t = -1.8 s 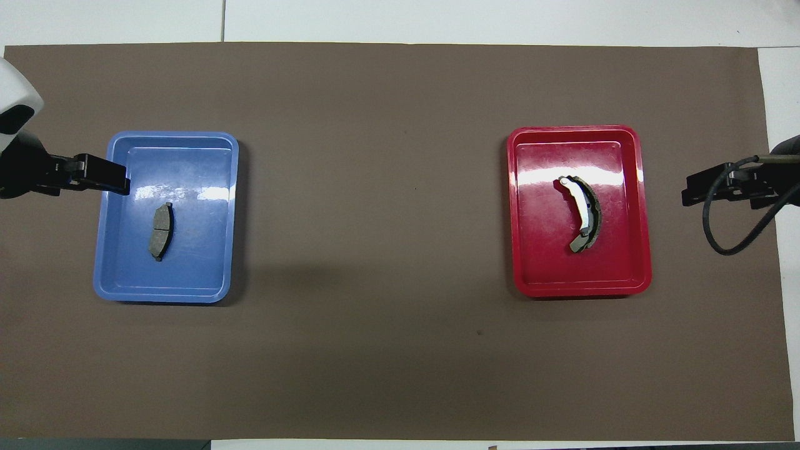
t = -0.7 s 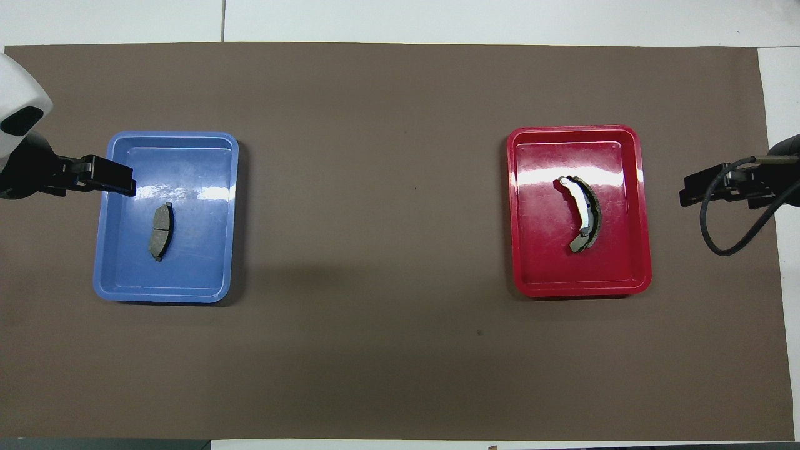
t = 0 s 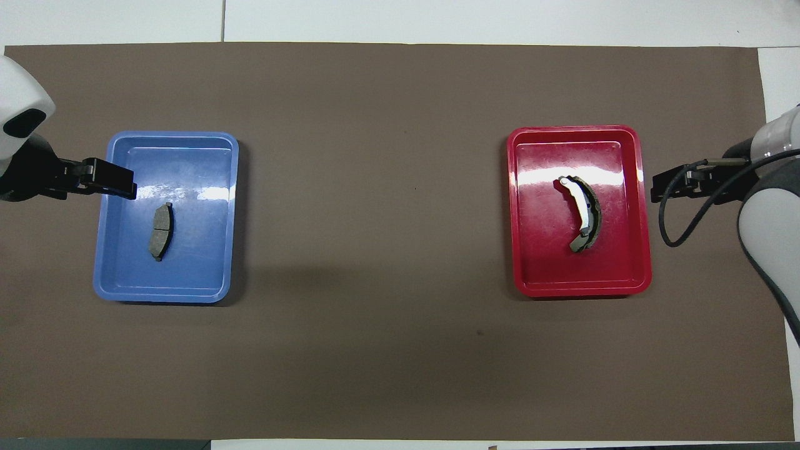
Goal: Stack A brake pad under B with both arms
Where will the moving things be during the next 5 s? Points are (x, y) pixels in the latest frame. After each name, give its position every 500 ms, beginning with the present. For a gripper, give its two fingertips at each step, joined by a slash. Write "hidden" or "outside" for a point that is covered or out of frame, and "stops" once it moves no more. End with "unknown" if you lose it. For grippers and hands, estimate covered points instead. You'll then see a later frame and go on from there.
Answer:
small grey brake pad: (161, 231) (161, 231) (161, 231) (161, 231) (161, 231) (161, 231) (157, 223) (189, 188) (313, 214) hidden hidden
curved brake shoe: (582, 214) (582, 214) (582, 214) (582, 214) (582, 214) (583, 214) (585, 211) (595, 198) (627, 183) (642, 181) (646, 181)
robot's left gripper: (128, 190)/(62, 190) (123, 195)/(59, 196) (154, 207)/(101, 208) (174, 217)/(128, 216) (180, 228)/(138, 227) (171, 229)/(151, 229) (161, 221)/(142, 220) (202, 182)/(180, 182) (325, 203)/(302, 207) (391, 221)/(370, 224) (421, 231)/(402, 234)
robot's right gripper: (714, 198)/(655, 196) (650, 200)/(599, 201) (623, 206)/(578, 207) (614, 209)/(574, 213) (607, 214)/(573, 218) (601, 215)/(577, 218) (598, 215)/(580, 217) (610, 201)/(590, 204) (647, 186)/(624, 189) (666, 185)/(641, 188) (666, 186)/(641, 189)

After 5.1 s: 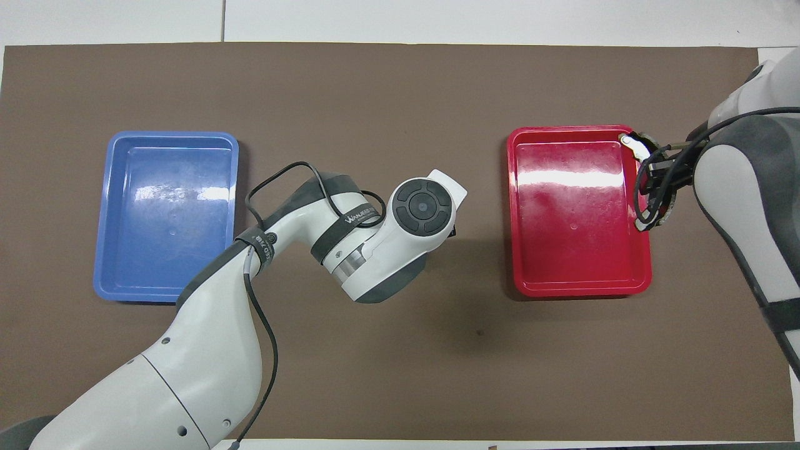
curved brake shoe: (646, 181) (646, 181) (646, 181) (644, 181) (602, 176) (475, 192) (418, 211) (418, 221) (415, 226) (414, 233) (415, 234)
robot's left gripper: (423, 234)/(404, 237) (427, 236)/(409, 240) (425, 226)/(403, 229) (411, 198)/(378, 204) (355, 178)/(303, 182) (206, 166)/(139, 165) (120, 178)/(52, 176) (125, 179)/(59, 176) (129, 184)/(64, 180) stops
robot's right gripper: (667, 186)/(643, 189) (668, 186)/(644, 188) (668, 186)/(644, 188) (667, 186)/(643, 188) (624, 177)/(600, 183) (493, 196)/(469, 200) (436, 211)/(416, 215) (437, 219)/(418, 224) (435, 223)/(416, 228) (432, 232)/(414, 237) (433, 233)/(415, 238)

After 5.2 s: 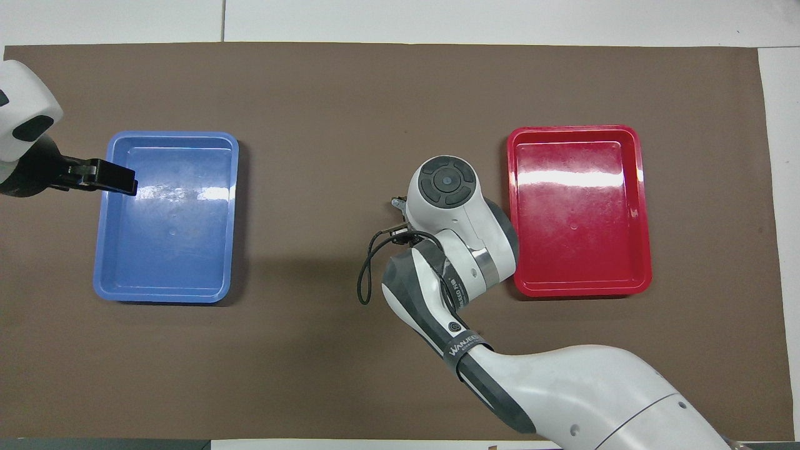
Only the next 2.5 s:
robot's right gripper: (434, 233)/(415, 238) (444, 222)/(402, 233) (542, 187)/(488, 191) (675, 198)/(612, 194) (745, 204)/(679, 203) (757, 205)/(690, 204)

